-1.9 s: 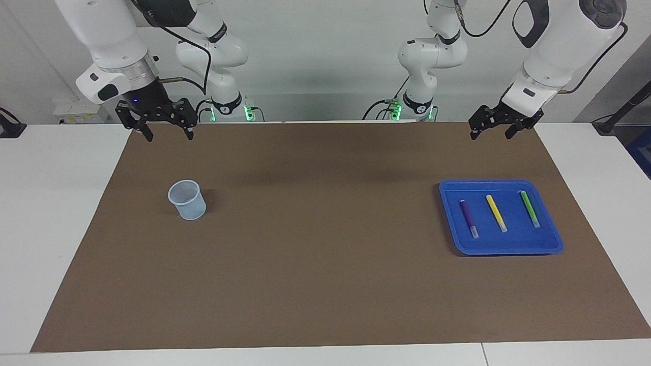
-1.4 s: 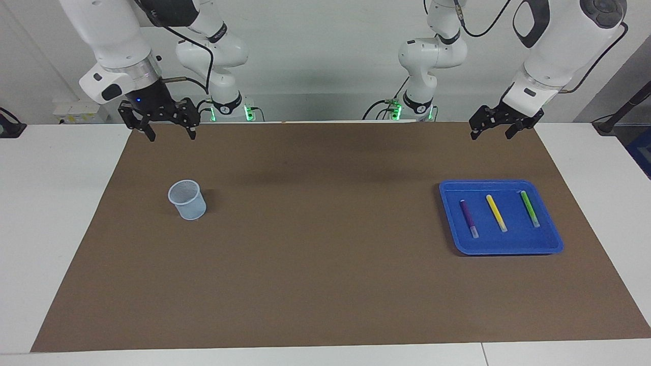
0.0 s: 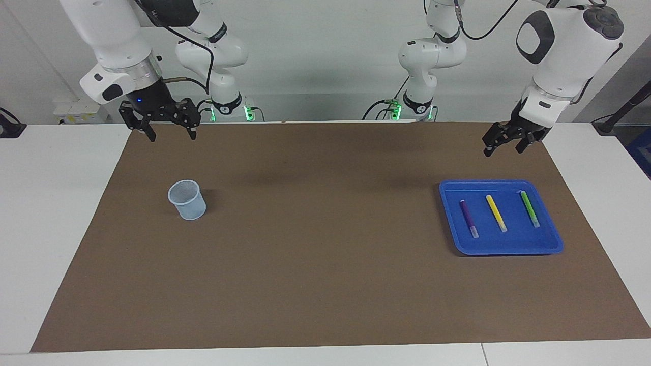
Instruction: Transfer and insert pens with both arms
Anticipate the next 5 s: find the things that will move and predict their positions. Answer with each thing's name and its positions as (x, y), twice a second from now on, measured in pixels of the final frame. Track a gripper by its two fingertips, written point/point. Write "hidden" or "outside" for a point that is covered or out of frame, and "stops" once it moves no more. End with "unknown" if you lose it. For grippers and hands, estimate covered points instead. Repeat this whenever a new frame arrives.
purple pen: (469, 219) (469, 219) (469, 219) (469, 219) (469, 219) (469, 219) (470, 219) (471, 220) (473, 216) (476, 204) (452, 195)
robot's left gripper: (488, 154)/(518, 150) (487, 164)/(515, 159) (483, 182)/(510, 177) (478, 205)/(504, 200) (469, 219)/(494, 214) (461, 221)/(484, 216) (464, 222)/(475, 220) (467, 221)/(472, 221) (469, 219)/(474, 218) (477, 205)/(481, 203) (451, 199)/(453, 196)
robot's right gripper: (156, 139)/(193, 137) (156, 139)/(193, 137) (161, 139)/(198, 136) (166, 143)/(202, 141) (184, 147)/(217, 145) (202, 152)/(232, 151) (213, 152)/(242, 152) (214, 153)/(243, 153) (223, 152)/(249, 153) (226, 153)/(252, 153) (235, 152)/(258, 152)

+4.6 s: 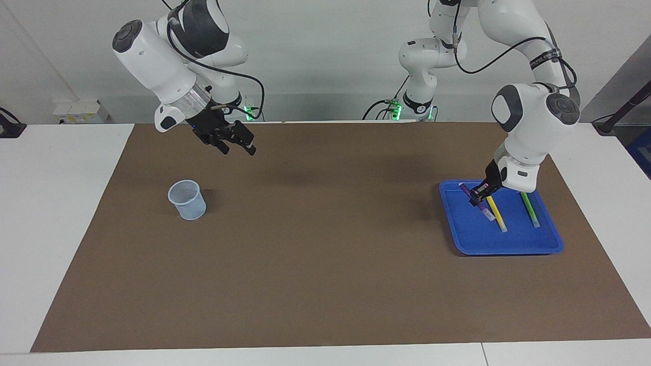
purple pen: (477, 201) (444, 193) (412, 182) (391, 172) (386, 167) (382, 164) (380, 163) (380, 162) (379, 162) (379, 162) (371, 165)
robot's left gripper: (473, 204)/(477, 202) (443, 197)/(444, 194) (408, 186)/(407, 182) (390, 176)/(389, 171) (386, 171)/(384, 167) (383, 169)/(382, 164) (381, 167)/(379, 163) (381, 166)/(379, 162) (380, 166)/(378, 162) (380, 166)/(378, 162) (381, 167)/(375, 155)
robot's right gripper: (229, 152)/(253, 153) (238, 152)/(260, 152) (265, 148)/(284, 150) (297, 144)/(315, 144) (332, 156)/(353, 154) (354, 154)/(374, 150) (365, 158)/(380, 155) (366, 159)/(377, 157) (369, 160)/(374, 160) (370, 160)/(374, 160) (365, 165)/(369, 164)

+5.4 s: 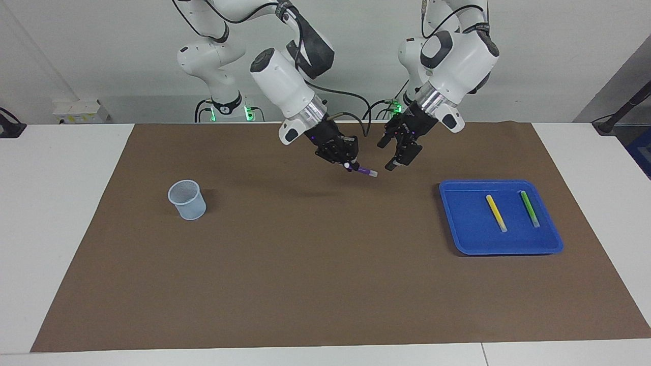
purple pen: (361, 170) (312, 175) (253, 176) (208, 178) (194, 187) (186, 197) (188, 204) stops
robot's left gripper: (389, 169)/(380, 148) (439, 166)/(439, 151) (475, 157)/(484, 146) (492, 152)/(514, 146) (502, 160)/(529, 158) (500, 186)/(526, 183) (497, 200)/(522, 198) (489, 213)/(513, 211) (488, 217)/(508, 215) (496, 218)/(500, 218) (492, 217)/(497, 217)
robot's right gripper: (353, 169)/(358, 168) (307, 176)/(312, 175) (256, 177)/(261, 175) (206, 180)/(212, 178) (189, 187)/(195, 184) (185, 196)/(191, 193) (178, 199)/(199, 189) (184, 193)/(214, 180) (224, 182)/(254, 174) (250, 173)/(277, 170) (273, 167)/(297, 167)

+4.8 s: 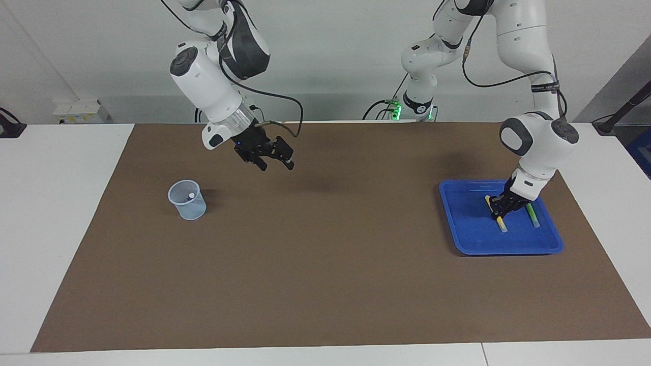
yellow pen: (496, 213) (490, 208) (480, 199) (455, 187) (427, 173) (402, 168) (382, 164) (378, 158) stops
robot's left gripper: (496, 218)/(500, 218) (490, 213)/(495, 212) (480, 204)/(483, 202) (459, 193)/(460, 190) (431, 179)/(430, 175) (406, 174)/(404, 169) (386, 168)/(384, 164) (382, 163)/(380, 159) stops
robot's right gripper: (267, 169)/(291, 168) (286, 165)/(308, 167) (295, 164)/(315, 167) (298, 166)/(319, 168) (298, 166)/(319, 168) (319, 163)/(338, 162) (338, 156)/(358, 152) (356, 159)/(375, 154) (363, 158)/(378, 154) (370, 155)/(382, 152) (373, 156)/(377, 155)

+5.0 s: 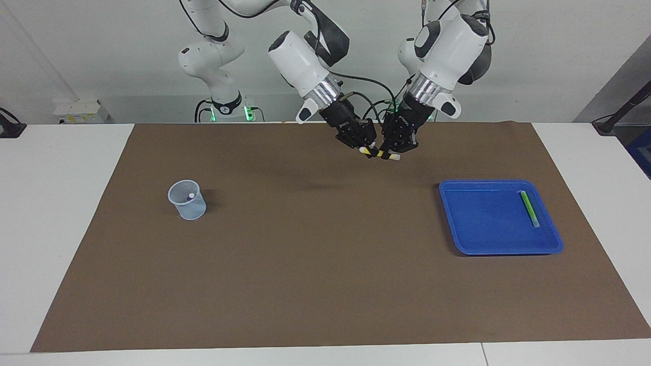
yellow pen: (379, 154) (379, 155) (368, 160) (317, 172) (256, 173) (197, 174) (185, 186) (186, 195) stops
robot's left gripper: (384, 159)/(382, 154) (387, 161)/(380, 151) (401, 165)/(388, 145) (434, 165)/(431, 147) (468, 156)/(478, 145) (487, 162)/(509, 158) (501, 186)/(525, 182) (505, 205)/(530, 204) (511, 212)/(536, 210) (512, 214)/(537, 213) (515, 216)/(534, 215)
robot's right gripper: (373, 156)/(377, 155) (372, 157)/(376, 156) (360, 164)/(365, 163) (314, 177)/(320, 175) (257, 175)/(263, 174) (193, 177)/(199, 174) (187, 192)/(193, 189) (181, 197)/(188, 193) (170, 198)/(199, 184) (198, 180)/(230, 168) (224, 172)/(254, 165)

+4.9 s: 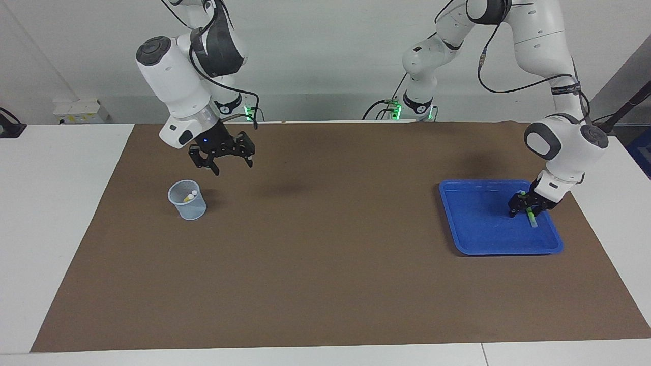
green pen: (529, 209) (528, 209) (525, 209) (524, 208) (514, 206) (498, 193) (467, 186) (441, 167) (400, 160) (375, 151) (374, 151)
robot's left gripper: (514, 216)/(534, 215) (517, 216)/(534, 216) (526, 217)/(530, 216) (525, 216)/(529, 216) (516, 215)/(521, 214) (502, 202)/(505, 201) (473, 196)/(475, 193) (447, 175)/(446, 171) (406, 168)/(404, 164) (382, 158)/(380, 155) (382, 157)/(379, 154)
robot's right gripper: (219, 173)/(250, 166) (239, 169)/(269, 164) (255, 166)/(284, 163) (274, 161)/(301, 160) (285, 158)/(309, 158) (292, 157)/(314, 158) (291, 159)/(313, 161) (291, 160)/(313, 161) (297, 159)/(318, 160) (323, 148)/(346, 145) (342, 139)/(365, 134)

